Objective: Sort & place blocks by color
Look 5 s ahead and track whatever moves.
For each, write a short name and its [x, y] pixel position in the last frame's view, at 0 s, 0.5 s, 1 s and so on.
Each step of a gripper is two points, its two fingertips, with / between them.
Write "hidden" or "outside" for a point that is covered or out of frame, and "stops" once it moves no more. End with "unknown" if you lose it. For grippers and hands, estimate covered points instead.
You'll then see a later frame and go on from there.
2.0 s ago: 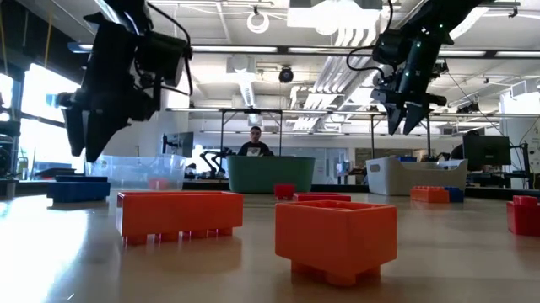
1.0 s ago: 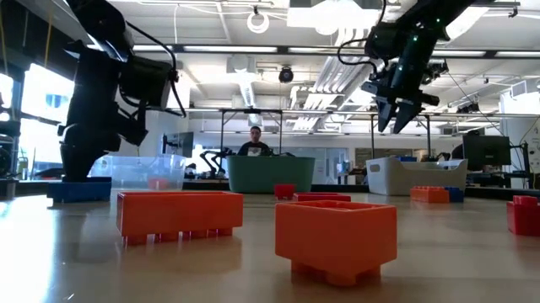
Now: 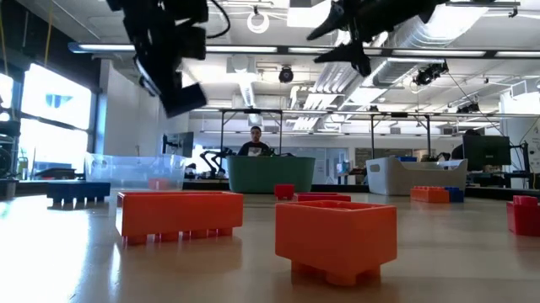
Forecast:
blue block: [184, 100] [233, 49] [264, 16] [264, 15] [290, 39] [334, 79] [379, 119] [409, 149] hidden hidden hidden
robot's left gripper: [178, 110]/[177, 107] [237, 65]/[236, 60] [266, 30]/[266, 24] [269, 25]/[270, 18] [269, 34]/[270, 24] [265, 44]/[269, 30] [262, 51]/[266, 38] [256, 57]/[260, 42] [251, 54]/[254, 35] [234, 52]/[235, 29] [201, 58]/[206, 27]
robot's right gripper: [307, 41]/[314, 60] outside/[294, 11] outside/[280, 20] [262, 4]/[265, 21] [264, 15]/[266, 21] [305, 73]/[308, 76] [373, 117]/[378, 116] [404, 147]/[409, 146] [409, 154]/[421, 151] [397, 135]/[409, 135] [385, 123]/[396, 125]

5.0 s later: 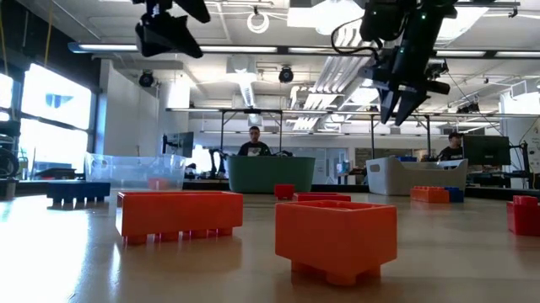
long orange block: [180, 216] [180, 216] [180, 216] [180, 216] [187, 216] [207, 214] [215, 181] [217, 131] [196, 122] [159, 136] [143, 160]
robot's left gripper: [201, 58]/[206, 27] [176, 58]/[182, 18] [155, 133]/[158, 103] [163, 196]/[170, 169] [162, 245]/[168, 235] [182, 242]/[180, 245] [196, 199]/[195, 199] [215, 125]/[216, 124] [180, 118]/[184, 119] [150, 134]/[155, 135] [135, 151]/[145, 154]
robot's right gripper: [385, 123]/[396, 125] [381, 120]/[392, 122] [379, 117]/[391, 119] [379, 115]/[391, 118] [378, 115]/[390, 118] [377, 115]/[389, 118] [377, 114]/[389, 118] [376, 111]/[389, 118] [388, 97]/[403, 106] [418, 80]/[432, 93] [451, 60]/[465, 83]

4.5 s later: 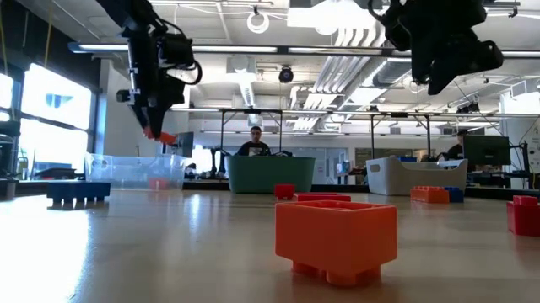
long orange block: [159, 136] [143, 160] [126, 183] stops
red block: [532, 216] [532, 216] [532, 216] [535, 217] [529, 215] [521, 212] [379, 149] [303, 99] [291, 112] hidden hidden
robot's left gripper: [150, 134]/[155, 135] [135, 151]/[145, 154] [151, 146]/[163, 144] [163, 119]/[175, 113] [166, 104]/[176, 95] [166, 104]/[175, 96] [170, 102]/[178, 94] [169, 103]/[179, 94] [167, 103]/[181, 94] stops
robot's right gripper: [418, 80]/[432, 93] [451, 60]/[465, 83] [530, 89]/[528, 114] outside outside outside [356, 146]/[367, 151] [284, 94]/[291, 100] [283, 110]/[289, 113] [286, 139]/[295, 144] [284, 126]/[296, 135]

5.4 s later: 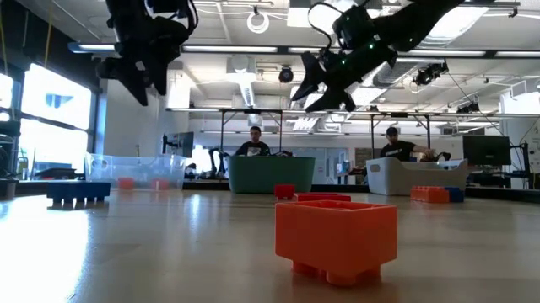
blue block: [78, 193] [78, 193] [78, 193] [78, 193] [78, 193] [96, 182] [174, 131] [210, 93] [237, 54] [239, 59] [239, 79]
robot's left gripper: [146, 105]/[162, 96] [108, 115]/[128, 111] [77, 148]/[96, 147] [64, 177]/[85, 175] [55, 197]/[77, 197] [71, 200]/[74, 201] [170, 147]/[168, 144] [216, 102]/[212, 101] [241, 68]/[239, 67] [236, 72]/[235, 71] [237, 95]/[236, 95]
robot's right gripper: [293, 101]/[305, 111] [291, 93]/[304, 102] [289, 90]/[303, 100] [288, 89]/[303, 99] [289, 90]/[304, 99] [281, 84]/[294, 96] [265, 56]/[277, 81] [261, 45]/[276, 74] [258, 29]/[270, 58] [257, 35]/[271, 59] [240, 63]/[257, 84]

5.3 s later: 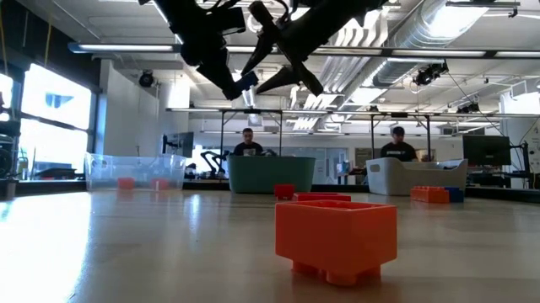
blue block: [241, 85] [270, 99] [298, 112] [342, 117] [386, 125] [407, 143] hidden hidden hidden hidden hidden
robot's left gripper: [238, 96]/[238, 97] [238, 96]/[237, 98] [237, 97]/[237, 98] [230, 103]/[235, 103] [228, 104]/[234, 104] [231, 102]/[237, 102] stops
robot's right gripper: [243, 78]/[256, 93] [248, 85]/[253, 91] [283, 119]/[288, 122] [340, 108]/[345, 108] [389, 115]/[394, 113] [411, 140]/[416, 139] [414, 143]/[424, 138] [414, 129]/[427, 125] [430, 103]/[443, 101] [444, 87]/[459, 84] [501, 98]/[522, 95]

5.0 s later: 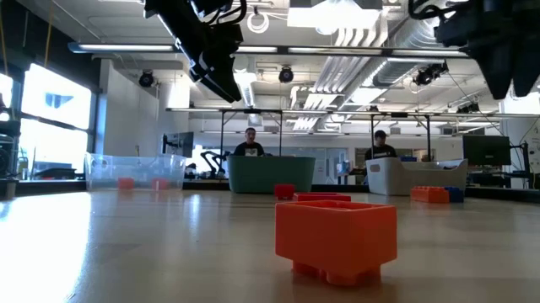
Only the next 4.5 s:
small orange block: hidden hidden hidden hidden hidden [537, 146] [381, 85] [307, 39] [310, 10] [309, 4]
robot's left gripper: [233, 102]/[239, 101] [233, 102]/[240, 100] [232, 102]/[240, 100] [232, 102]/[240, 100] [232, 102]/[241, 100] [238, 101]/[245, 94] [247, 90]/[244, 78] [263, 63]/[249, 55] [284, 21]/[268, 12] [292, 9]/outside
robot's right gripper: [501, 98]/[522, 95] outside outside outside outside outside [372, 87]/[386, 100] [302, 33]/[308, 50] outside/[312, 16] outside/[310, 13]

